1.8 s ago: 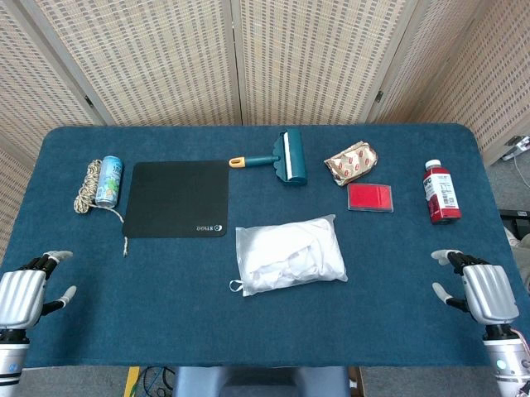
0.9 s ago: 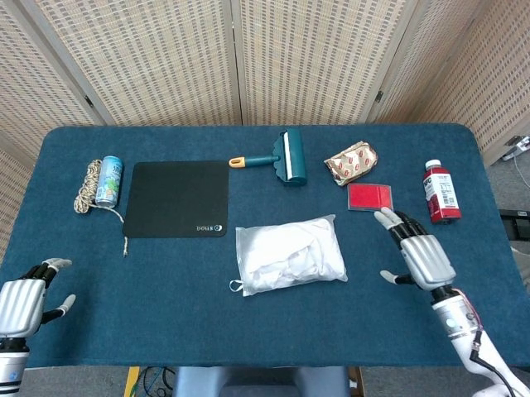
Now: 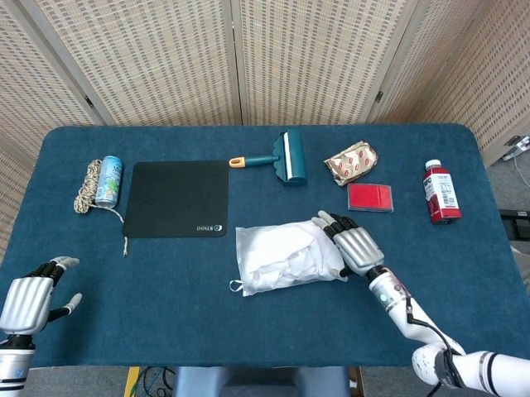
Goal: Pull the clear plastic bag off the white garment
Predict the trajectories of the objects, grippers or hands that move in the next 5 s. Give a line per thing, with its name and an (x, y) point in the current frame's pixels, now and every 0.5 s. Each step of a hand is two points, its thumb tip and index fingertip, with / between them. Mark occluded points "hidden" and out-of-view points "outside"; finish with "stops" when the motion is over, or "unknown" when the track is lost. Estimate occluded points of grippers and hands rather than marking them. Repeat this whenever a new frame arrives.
clear plastic bag: (291, 255) (291, 255) (291, 255) (288, 256) (284, 255) (283, 254) (286, 246) (288, 234) (281, 234) (271, 238) (260, 236)
white garment: (290, 256) (290, 256) (290, 256) (287, 257) (282, 257) (280, 256) (282, 248) (284, 236) (277, 236) (267, 239) (256, 238)
left robot hand: (79, 295)/(78, 261) (80, 299)/(79, 265) (81, 297)/(79, 263) (82, 298)/(81, 264) (85, 299)/(84, 265) (88, 298)/(87, 265) (99, 292)/(99, 259) (116, 280)/(116, 246) (136, 256)/(135, 221) (156, 251)/(156, 211) (174, 247)/(176, 207)
right robot hand: (331, 271)/(313, 219) (325, 274)/(305, 224) (323, 270)/(305, 226) (318, 267)/(301, 230) (314, 263)/(299, 235) (313, 260)/(301, 235) (317, 254)/(306, 229) (321, 246)/(313, 220) (318, 246)/(310, 220) (311, 247)/(302, 221) (302, 245)/(292, 220)

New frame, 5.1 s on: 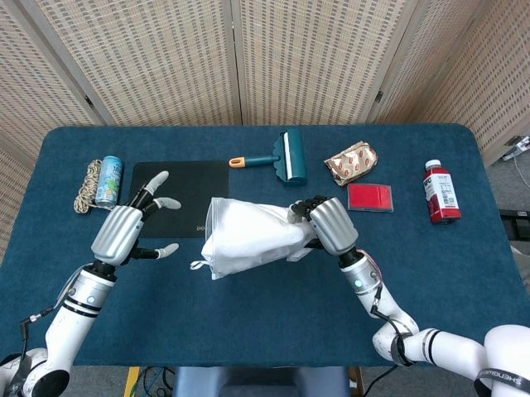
clear plastic bag: (258, 236) (257, 235) (254, 235) (251, 235) (247, 236) (249, 237) (247, 238) (246, 240) (248, 241) (253, 243) (258, 244)
white garment: (254, 237) (253, 236) (251, 236) (247, 236) (244, 237) (244, 237) (243, 239) (242, 241) (242, 242) (243, 245) (243, 247)
left robot hand: (177, 246)/(180, 206) (190, 254)/(195, 216) (201, 258)/(210, 213) (207, 261)/(211, 216) (209, 261)/(211, 220) (203, 260)/(205, 220) (204, 262)/(203, 223) (210, 260)/(210, 228) (208, 257)/(210, 230) (199, 256)/(200, 231) (190, 256)/(191, 233)
right robot hand: (300, 244)/(290, 219) (300, 242)/(291, 221) (296, 241)/(287, 220) (294, 241)/(283, 219) (290, 243)/(279, 220) (292, 243)/(281, 221) (290, 244)/(280, 221) (289, 245)/(279, 221) (290, 245)/(279, 222) (292, 247)/(283, 224) (296, 249)/(287, 224)

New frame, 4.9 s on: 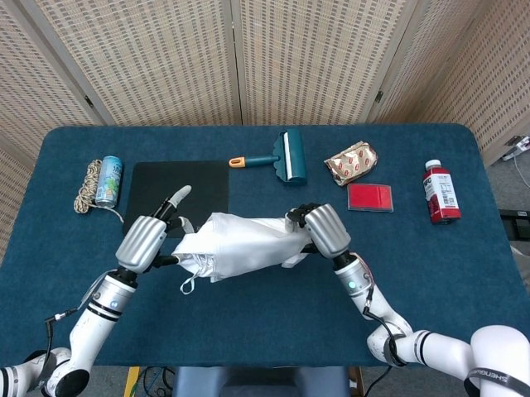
clear plastic bag: (258, 244) (259, 245) (253, 246) (245, 249) (242, 251) (242, 251) (242, 251) (242, 250) (243, 249) (244, 249) (248, 246)
white garment: (243, 246) (242, 247) (238, 248) (234, 251) (232, 252) (232, 252) (232, 252) (232, 252) (231, 252) (230, 252) (226, 249)
left robot hand: (190, 256)/(192, 232) (187, 256)/(188, 233) (185, 256)/(185, 234) (187, 261)/(188, 238) (188, 262)/(189, 239) (189, 263)/(189, 240) (190, 264)/(190, 240) (190, 264)/(190, 241) (189, 264)/(189, 241) (186, 264)/(186, 241) (176, 263)/(175, 240)
right robot hand: (296, 248)/(287, 225) (296, 251)/(287, 220) (296, 252)/(282, 205) (305, 248)/(291, 205) (305, 242)/(290, 206) (300, 232)/(284, 203) (292, 230)/(275, 204) (283, 228)/(267, 209) (278, 226)/(266, 214) (280, 225)/(270, 216) (287, 224)/(278, 215)

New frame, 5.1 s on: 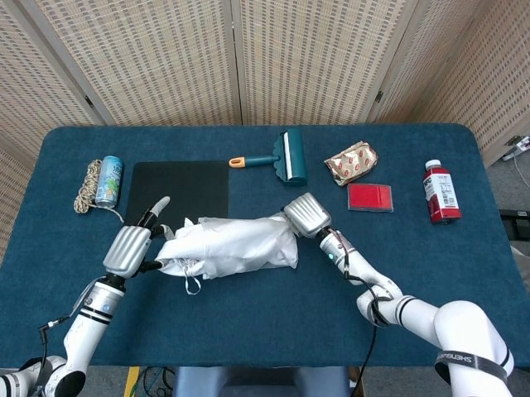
clear plastic bag: (249, 245) (267, 242) (295, 241) (320, 241) (330, 240) (333, 239) (338, 238) stops
white garment: (225, 248) (219, 246) (213, 247) (207, 247) (203, 246) (198, 245) stops
left robot hand: (173, 263)/(172, 240) (164, 260)/(164, 237) (159, 258)/(158, 236) (150, 257)/(148, 234) (138, 254)/(135, 231) (126, 252)/(123, 229) (120, 255)/(117, 232) (123, 258)/(117, 217) (121, 261)/(111, 203) (101, 261)/(91, 206) (73, 273)/(64, 223)
right robot hand: (289, 224)/(280, 214) (311, 227)/(303, 214) (344, 232)/(335, 217) (371, 236)/(363, 218) (381, 236)/(373, 218) (383, 236)/(375, 218) (390, 237)/(382, 217) (390, 239)/(382, 202) (397, 238)/(387, 184) (409, 237)/(402, 187) (425, 252)/(421, 204)

